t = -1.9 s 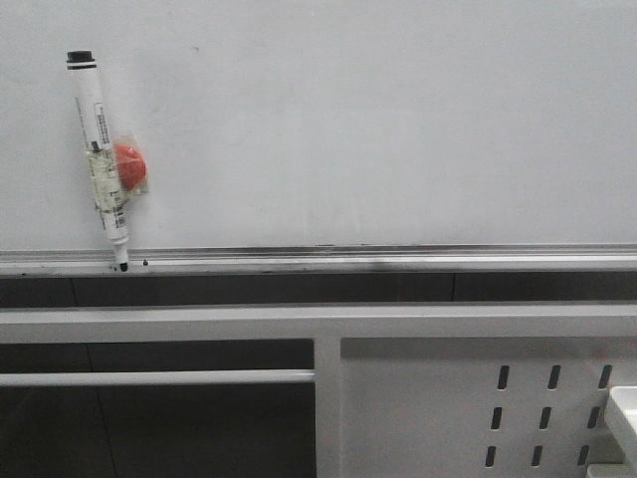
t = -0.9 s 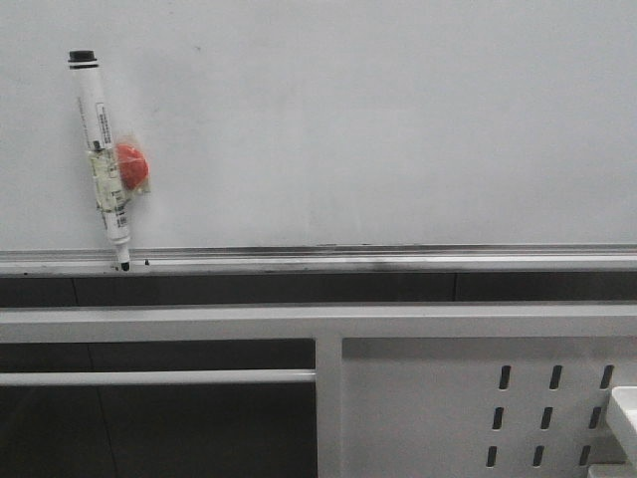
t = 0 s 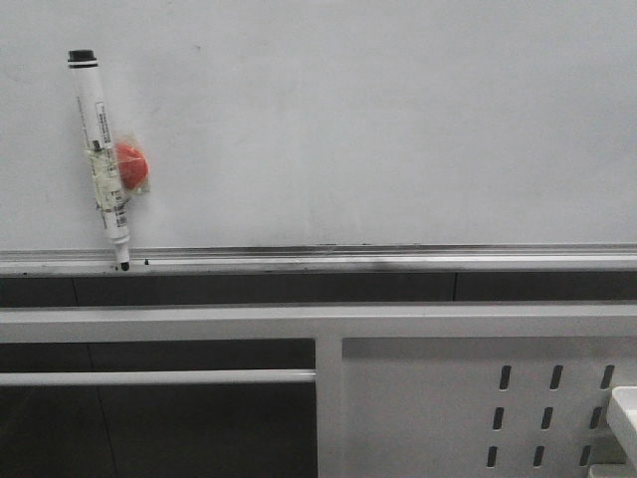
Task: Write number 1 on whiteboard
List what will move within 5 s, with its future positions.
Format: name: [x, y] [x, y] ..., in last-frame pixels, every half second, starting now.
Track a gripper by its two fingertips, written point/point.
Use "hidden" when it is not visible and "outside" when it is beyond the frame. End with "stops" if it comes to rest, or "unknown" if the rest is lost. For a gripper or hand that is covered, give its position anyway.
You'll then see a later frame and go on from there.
white marker with taped red magnet: [105, 159] [105, 159] [105, 159] [105, 159] [105, 159] [105, 159] [105, 159] [129, 172] [194, 205] [223, 204] [217, 171]
left gripper: outside outside outside outside [142, 224]/[48, 202] [150, 224]/[60, 203] [163, 224]/[82, 204] [160, 236]/[122, 221] [198, 280]/[166, 245] [206, 279]/[179, 232] [204, 235]/[173, 186]
right gripper: outside outside outside outside outside outside outside outside outside [349, 148]/[378, 88] [209, 159]/[237, 126]

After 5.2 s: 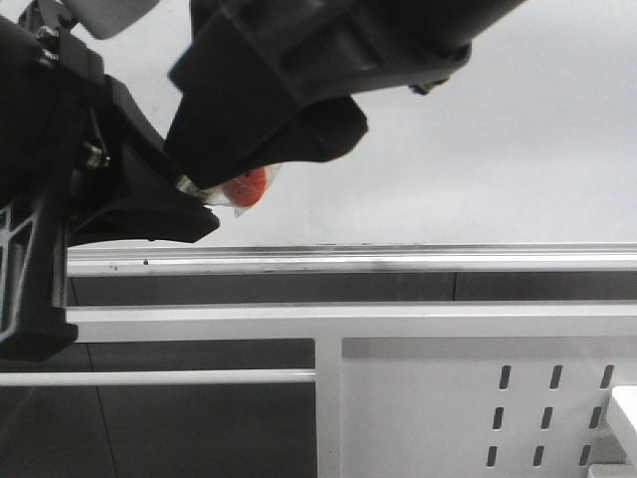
white marker with taped red magnet: [219, 163] [226, 161] [256, 135] [347, 60] [444, 118] [462, 43] [478, 11] [460, 81] [426, 176] [388, 197] [330, 103]
left gripper: [212, 225]/[177, 173] [211, 231]/[185, 174] [186, 204]/[163, 129] [92, 58]/[72, 30] outside outside outside outside outside outside outside
right gripper: [185, 167]/[221, 134] [220, 134]/[247, 122] [252, 111]/[280, 101] [360, 29]/[378, 17] [466, 90]/[478, 78] [491, 20]/[504, 16] [508, 0]/[521, 0] [477, 56]/[492, 50] [429, 152]/[446, 146] [388, 172]/[409, 164] [326, 66]/[353, 57]

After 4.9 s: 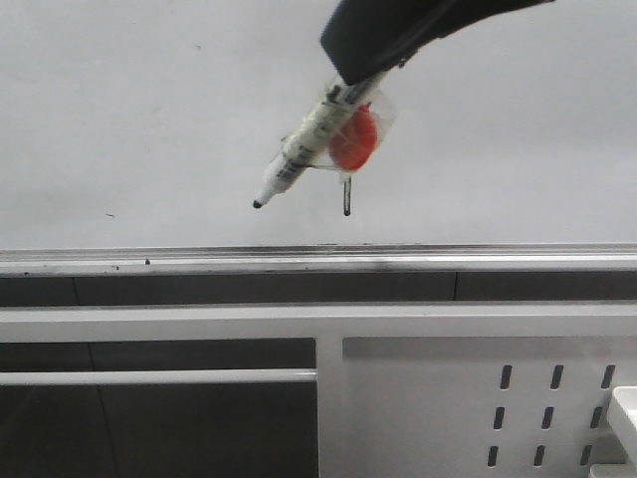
white marker with taped red magnet: [341, 103] [288, 104] [284, 103] [259, 101] [254, 102] [209, 96] [151, 89] [94, 81] [108, 121] [134, 156] [141, 158]
left gripper: outside [94, 176]/[85, 118] [183, 187]/[163, 138] [236, 189]/[204, 145] [246, 191]/[213, 150] [213, 182]/[178, 151] [170, 171]/[132, 151] [128, 160]/[87, 151] [143, 189]/[100, 183] [164, 217]/[123, 211] [172, 220]/[130, 212]
right gripper: [338, 65]/[364, 57] [277, 72]/[308, 60] [274, 70]/[305, 58] [247, 65]/[279, 55] [241, 65]/[274, 56] outside outside outside outside outside outside

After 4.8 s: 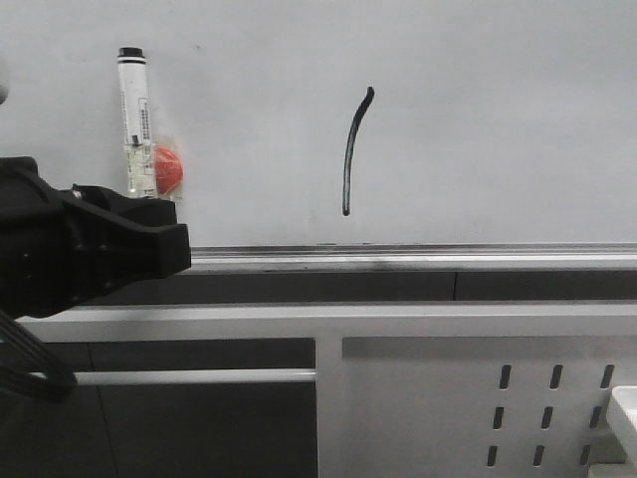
left gripper: [171, 221]/[129, 213] [172, 218]/[130, 210] [173, 215]/[131, 207] [172, 212]/[129, 204] [181, 210]/[120, 195] [179, 216]/[100, 198] [121, 203]/[57, 189] [72, 157]/[26, 146] [114, 58]/[71, 49] outside outside

